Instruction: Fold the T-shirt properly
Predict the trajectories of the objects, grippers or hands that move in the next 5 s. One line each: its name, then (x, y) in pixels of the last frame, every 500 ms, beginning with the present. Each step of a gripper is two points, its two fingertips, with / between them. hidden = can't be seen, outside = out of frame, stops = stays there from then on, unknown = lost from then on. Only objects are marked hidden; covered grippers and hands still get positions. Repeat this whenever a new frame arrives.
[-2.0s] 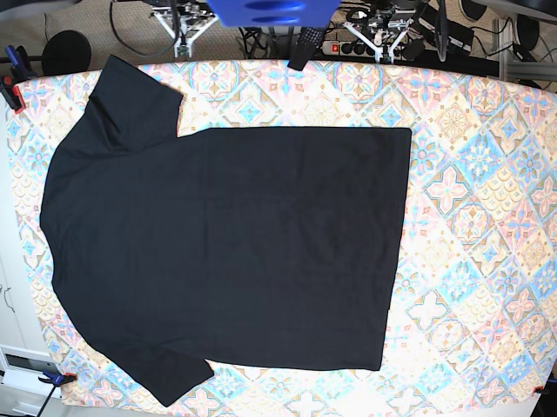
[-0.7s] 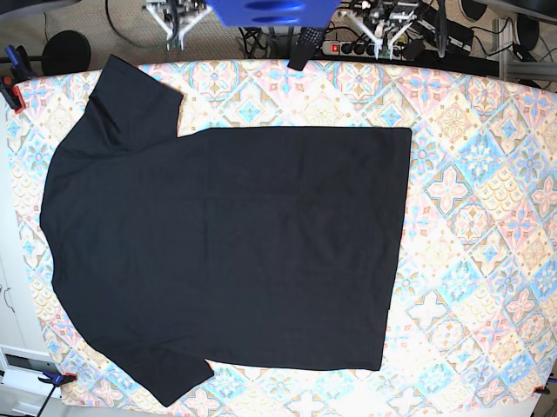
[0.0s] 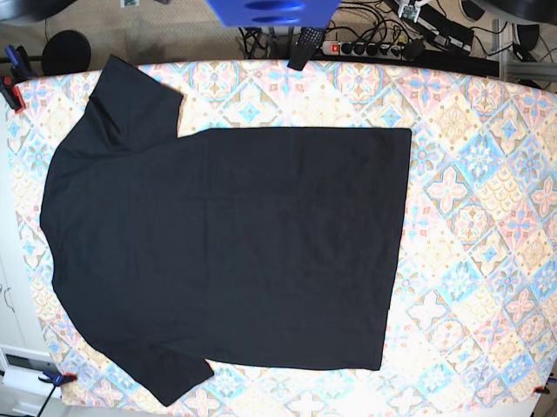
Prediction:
black T-shirt: (218, 238) (218, 238) (218, 238) (218, 238) (218, 238) (218, 237) (221, 233) (223, 232) (223, 232) (224, 232) (226, 215)
robot's left gripper: outside (408, 38)/(406, 37) (400, 111)/(398, 111) (404, 120)/(397, 126) (393, 134)/(387, 142) (376, 143)/(376, 144) (380, 132)/(380, 132) (383, 131)/(383, 132) (384, 131)/(383, 132) (384, 131)/(383, 131) (390, 105)/(390, 105)
robot's right gripper: outside (81, 4)/(80, 4) (80, 44)/(79, 44) (81, 72)/(80, 71) (81, 71)/(80, 70) (81, 70)/(81, 70) (98, 87)/(82, 79) (102, 95)/(86, 87) (120, 100)/(98, 89) (151, 89)/(145, 89) (112, 67)/(111, 67)

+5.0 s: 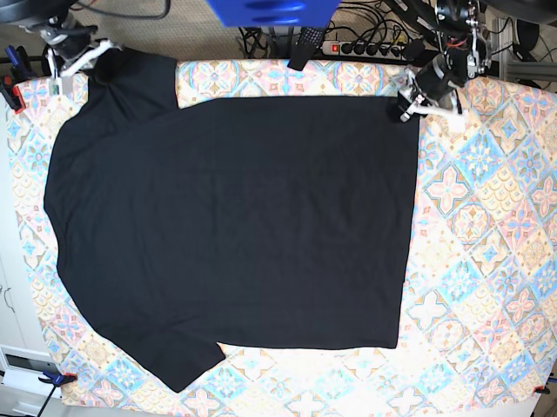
black T-shirt: (226, 215) (239, 182) (237, 190) (237, 193) (237, 193) (238, 192) (237, 191) (236, 189) (236, 189) (236, 190) (234, 194)
robot's left gripper: (390, 105)/(390, 105) (404, 64)/(403, 64) (416, 119)/(415, 120) (413, 142)/(413, 142) (408, 125)/(408, 125) (409, 120)/(408, 121) (409, 120)/(409, 120) (408, 118)/(408, 119) stops
robot's right gripper: (112, 67)/(111, 67) (98, 35)/(97, 36) (78, 87)/(77, 87) (77, 95)/(72, 96) (101, 28)/(87, 26) (130, 32)/(117, 28) (113, 56)/(95, 51) (82, 76)/(63, 71) (100, 76)/(80, 76) (108, 70)/(98, 71) (75, 65)/(73, 65)

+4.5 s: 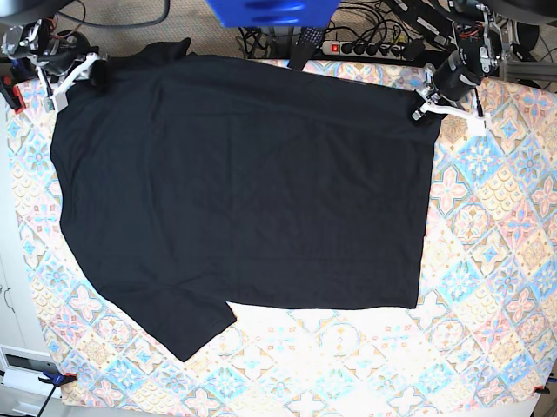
black T-shirt: (236, 189) (234, 194) (233, 199) (232, 205) (233, 215) stops
robot's left gripper: (409, 118)/(408, 119) (408, 116)/(407, 116) (408, 116)/(407, 116) (410, 137)/(409, 137) (413, 163)/(413, 163) (413, 169)/(412, 169) (414, 159)/(407, 169) (426, 157)/(421, 168) stops
robot's right gripper: (109, 71)/(97, 71) (76, 66)/(75, 66) (65, 85)/(63, 85) (63, 126)/(61, 126) (87, 175)/(85, 175) (93, 175)/(91, 176) (78, 146)/(62, 148) (106, 98)/(91, 101) (116, 91)/(101, 94) (120, 97)/(118, 98) (124, 142)/(122, 143)

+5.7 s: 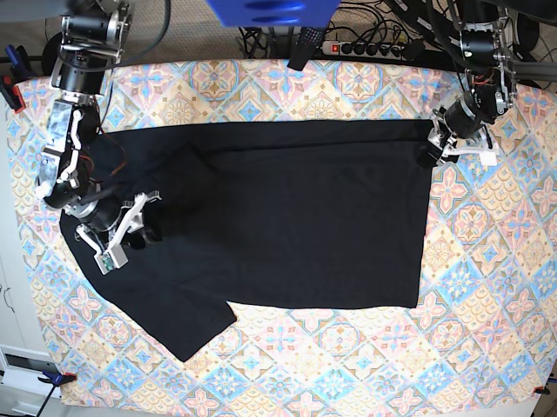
robot's left gripper: (422, 154)/(417, 164) (447, 174)/(442, 183) (447, 233)/(436, 240) (448, 256)/(436, 264) (418, 268)/(406, 274) (433, 231)/(421, 238) (452, 124)/(445, 133) (431, 96)/(428, 107) (415, 133)/(413, 145) (404, 144)/(404, 145) (403, 135)/(403, 135)
robot's right gripper: (156, 225)/(143, 231) (128, 205)/(113, 209) (131, 185)/(115, 190) (131, 173)/(115, 179) (131, 173)/(115, 179) (120, 142)/(104, 147) (126, 118)/(111, 122) (124, 117)/(109, 122) (118, 118)/(102, 122) (99, 97)/(85, 98) (111, 123)/(96, 121)

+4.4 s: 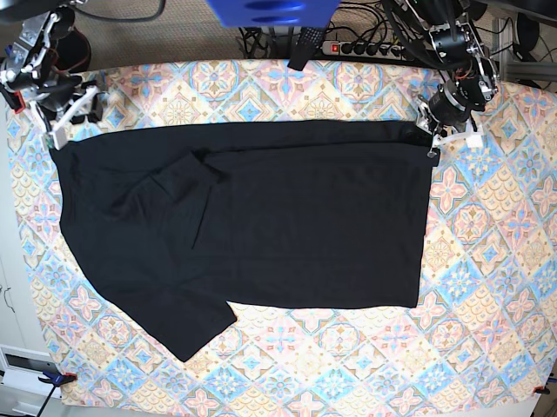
black T-shirt: (237, 220) (239, 219) (242, 219) (244, 219) (248, 217) (251, 216) (251, 216) (250, 213) (248, 203) (246, 191) (248, 171)
robot's left gripper: (405, 144)/(404, 146) (403, 136)/(403, 137) (406, 134)/(406, 135) (410, 133)/(410, 134) (418, 131)/(417, 131) (418, 130)/(418, 130) (418, 129)/(418, 130) (418, 129)/(418, 130) (418, 129)/(418, 130) (424, 112)/(424, 113) (425, 94)/(425, 95)
robot's right gripper: (105, 109)/(90, 111) (109, 116)/(94, 114) (115, 143)/(101, 140) (98, 151)/(87, 145) (85, 150)/(75, 143) (85, 150)/(75, 143) (93, 152)/(78, 141) (99, 156)/(84, 145) (100, 149)/(99, 148) (85, 108)/(84, 107) (87, 85)/(86, 84)

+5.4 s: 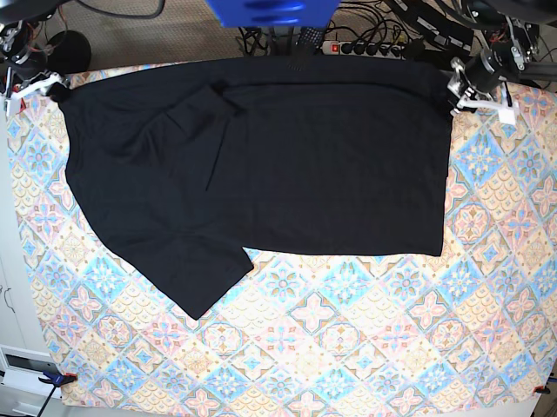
robot's left gripper: (441, 99)/(437, 105) (462, 124)/(456, 130) (474, 181)/(468, 187) (459, 233)/(454, 241) (431, 234)/(417, 248) (455, 229)/(439, 242) (455, 233)/(438, 245) (456, 228)/(440, 241) (440, 225)/(425, 237) (415, 235)/(414, 236) (400, 249)/(399, 249)
robot's right gripper: (72, 90)/(63, 85) (52, 104)/(42, 101) (50, 124)/(39, 122) (70, 153)/(58, 152) (69, 151)/(58, 150) (69, 151)/(58, 150) (69, 151)/(58, 150) (69, 151)/(58, 150) (69, 151)/(58, 150) (66, 151)/(54, 150) (95, 209)/(82, 213)

